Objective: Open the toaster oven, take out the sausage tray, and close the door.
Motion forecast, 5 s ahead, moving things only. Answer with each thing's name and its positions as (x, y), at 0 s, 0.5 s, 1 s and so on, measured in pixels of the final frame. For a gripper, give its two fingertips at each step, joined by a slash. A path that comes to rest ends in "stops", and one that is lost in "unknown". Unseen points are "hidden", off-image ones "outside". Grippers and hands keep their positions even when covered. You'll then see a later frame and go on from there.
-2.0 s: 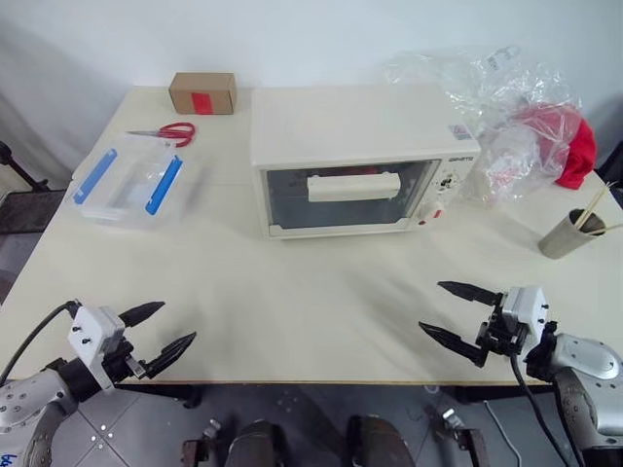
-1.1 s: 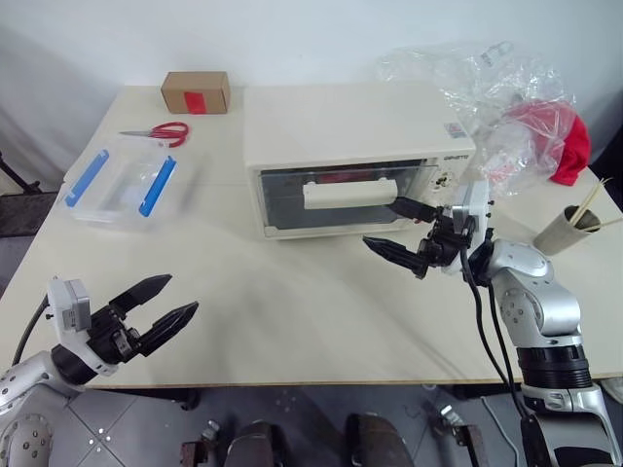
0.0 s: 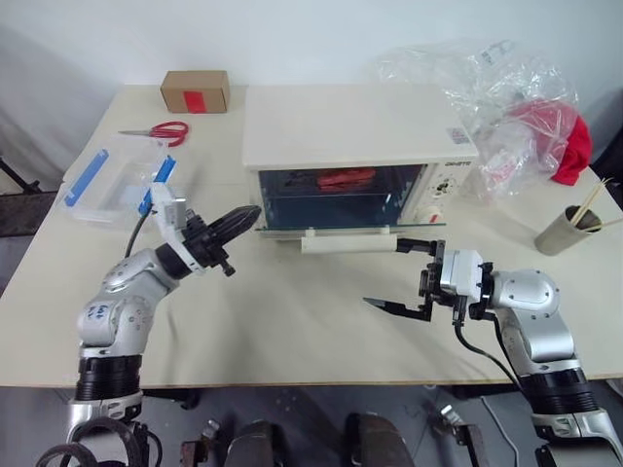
glass toaster oven door with white handle: (346, 231) (346, 253) (346, 276) (341, 276) (336, 276) (333, 276) (330, 279) (342, 276) stops
metal baking tray: (331, 175) (334, 175) (337, 175) (332, 175) (325, 175) (322, 175) (323, 199) (342, 231) (348, 259) (336, 270) (327, 267)
red sausage: (345, 179) (348, 179) (351, 179) (347, 178) (340, 177) (337, 178) (343, 205) (365, 246) (376, 270) (366, 278) (360, 277)
red sausage: hidden hidden hidden hidden hidden hidden (341, 182) (357, 216) (365, 241) (350, 247) (348, 255)
left gripper: (259, 205)/(262, 209) (268, 235)/(271, 239) (277, 266)/(280, 270) (234, 262)/(252, 285) (231, 270)/(251, 294) (233, 264)/(254, 284) (226, 255)/(246, 275) (223, 258)/(242, 274) (230, 269)/(242, 273) (264, 276)/(263, 284) (272, 271)/(271, 279)
right gripper: (376, 242)/(363, 298) (416, 243)/(399, 296) (456, 244)/(434, 294) (356, 185)/(337, 227) (341, 178)/(334, 206) (337, 188)/(337, 194) (339, 214)/(341, 219) (362, 257)/(364, 263) (376, 283)/(378, 289) (366, 290)/(369, 296) (369, 283)/(369, 300)

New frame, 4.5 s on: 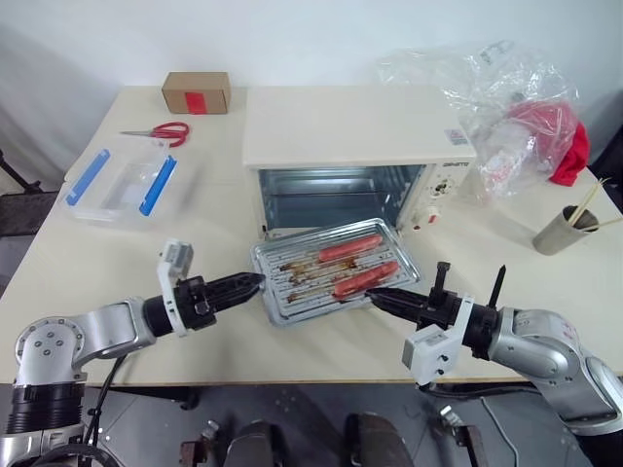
glass toaster oven door with white handle: (340, 276) (341, 276) (341, 276) (340, 276) (337, 276) (342, 276) (343, 220) (348, 200) (366, 202) (373, 203) (389, 206)
metal baking tray: (336, 270) (327, 267) (319, 264) (288, 281) (207, 320) (147, 326) (154, 303) (194, 307) (277, 315) (348, 304) (365, 307)
red sausage: (366, 278) (360, 277) (353, 277) (323, 291) (247, 312) (190, 304) (196, 282) (233, 292) (310, 318) (375, 324) (398, 330)
red sausage: (350, 247) (348, 255) (345, 263) (315, 281) (237, 305) (176, 301) (183, 280) (222, 287) (302, 308) (368, 312) (387, 319)
left gripper: (264, 276)/(263, 284) (272, 271)/(271, 279) (281, 265)/(278, 274) (258, 282)/(256, 292) (180, 328)/(181, 337) (129, 342)/(133, 349) (138, 320)/(142, 327) (173, 319)/(175, 327) (248, 316)/(246, 325) (318, 297)/(312, 304) (340, 298)/(333, 303)
right gripper: (366, 290)/(369, 296) (369, 283)/(369, 300) (372, 275)/(368, 305) (398, 262)/(390, 299) (450, 276)/(448, 280) (411, 299)/(409, 303) (424, 236)/(421, 240) (428, 221)/(424, 234) (442, 284)/(430, 334) (469, 307)/(450, 358) (473, 310)/(452, 362)

